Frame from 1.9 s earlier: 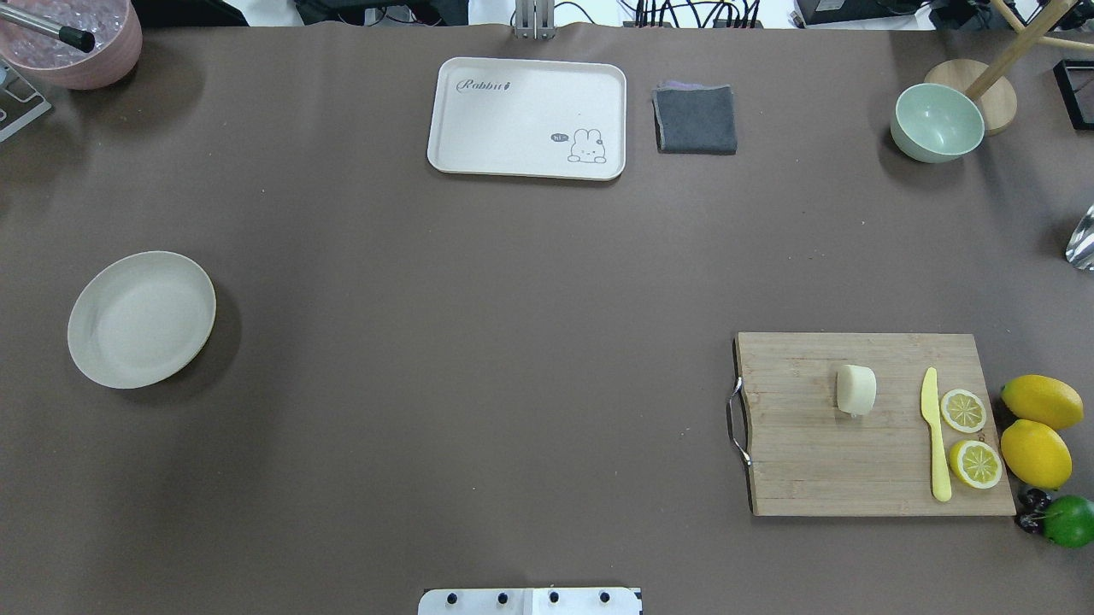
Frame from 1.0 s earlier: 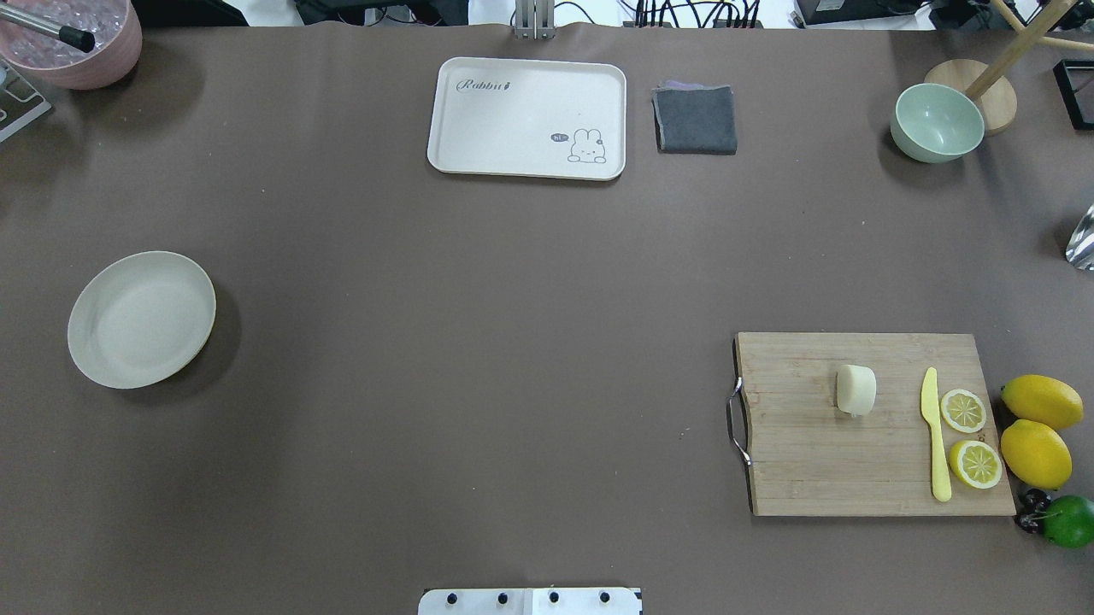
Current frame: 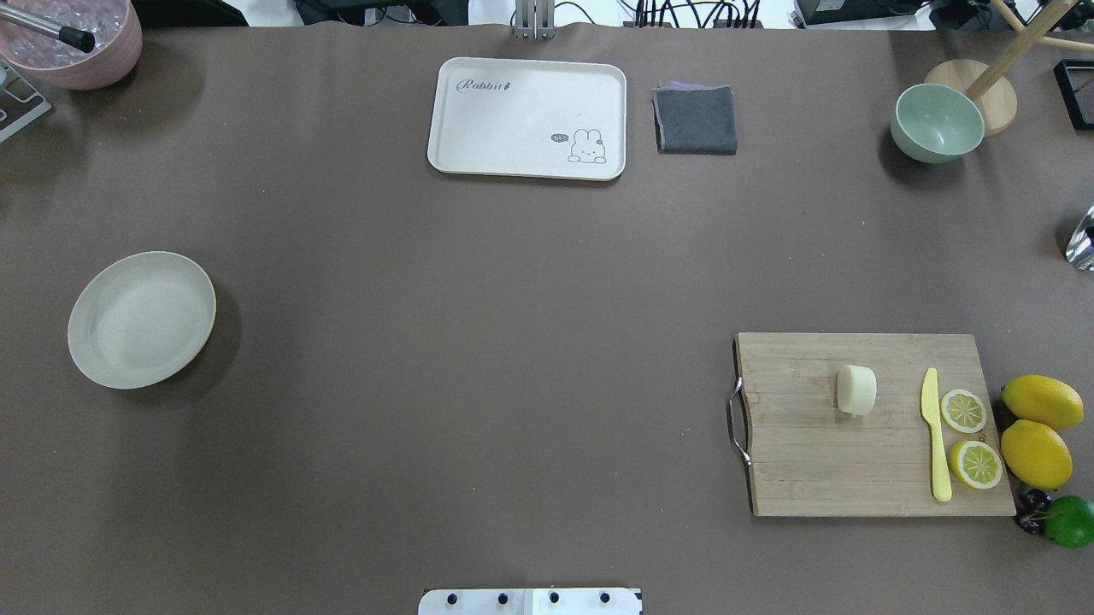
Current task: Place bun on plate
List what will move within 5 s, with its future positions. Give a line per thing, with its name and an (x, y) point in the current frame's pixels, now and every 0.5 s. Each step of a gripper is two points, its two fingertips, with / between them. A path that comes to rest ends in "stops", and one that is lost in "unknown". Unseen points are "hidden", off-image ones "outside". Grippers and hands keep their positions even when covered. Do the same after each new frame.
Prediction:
round cream plate: (142, 319) (142, 319) (142, 319) (142, 319) (153, 315) (168, 310) (249, 275) (426, 282) (528, 309) (542, 315) (541, 317)
robot's left gripper: outside outside (21, 264)/(66, 276) (50, 292)/(91, 300) (70, 307)/(102, 313) (102, 308)/(107, 309) (185, 263)/(188, 263) (375, 278)/(377, 277) (472, 317)/(475, 316) (450, 311)/(485, 302) (329, 210)/(378, 191)
robot's right gripper: outside (989, 268)/(1059, 263) (955, 276)/(1023, 273) (954, 276)/(1021, 272) (956, 276)/(1023, 273) (956, 277)/(1024, 273) (954, 276)/(1022, 272) (953, 275)/(1020, 272) (952, 275)/(1020, 272) (945, 277)/(1012, 277) (889, 296)/(957, 303)

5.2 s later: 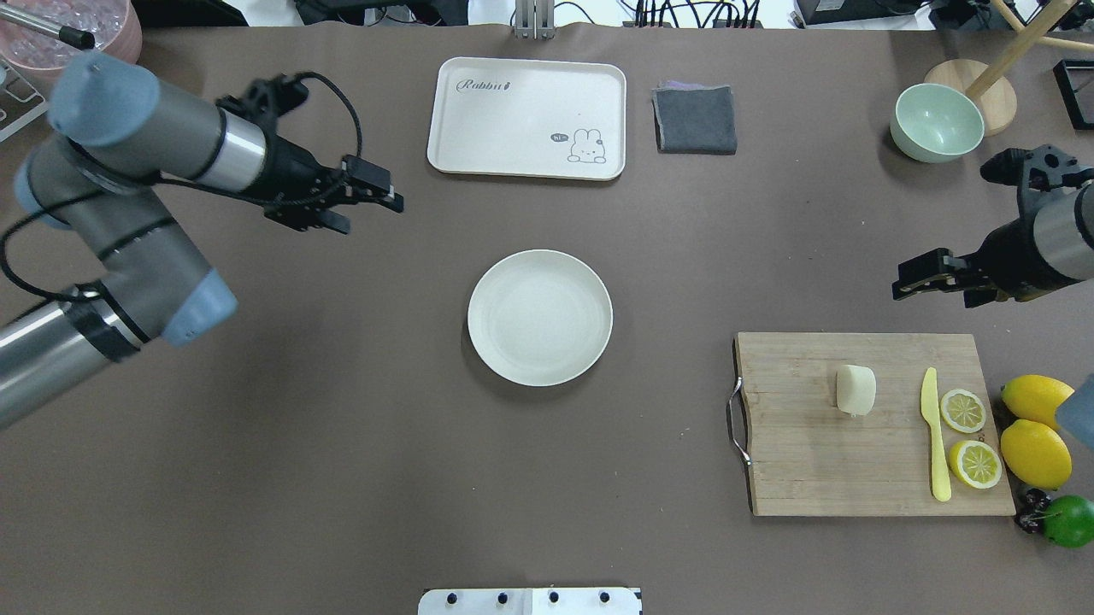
white steamed bun: (856, 389) (856, 389) (856, 389) (856, 389) (840, 388) (818, 383) (746, 352) (659, 333) (594, 320) (540, 310) (527, 307)
robot's left gripper: (265, 170)/(315, 152) (69, 86)/(127, 88) outside/(56, 83) outside/(54, 83) outside/(54, 84) outside/(43, 84) outside outside outside outside outside
robot's right gripper: (866, 308)/(934, 318) (832, 343)/(900, 355) (825, 367)/(893, 376) (823, 375)/(878, 383) (827, 378)/(852, 382) (809, 373)/(817, 374) (737, 340)/(745, 342) (643, 318)/(651, 320) (539, 298)/(554, 302) (512, 296)/(560, 309) (504, 277)/(568, 295)

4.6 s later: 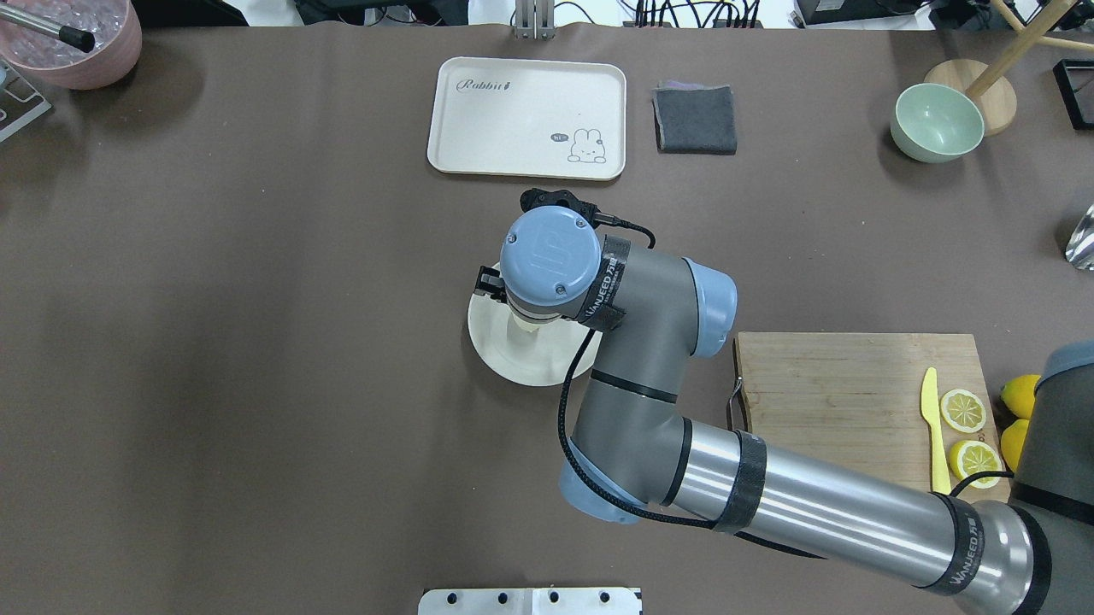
robot's right gripper: (506, 295)/(564, 310) (511, 263)/(575, 281) (613, 192)/(679, 209) (785, 144)/(856, 152) (1004, 131)/(1084, 121) outside outside outside outside outside outside

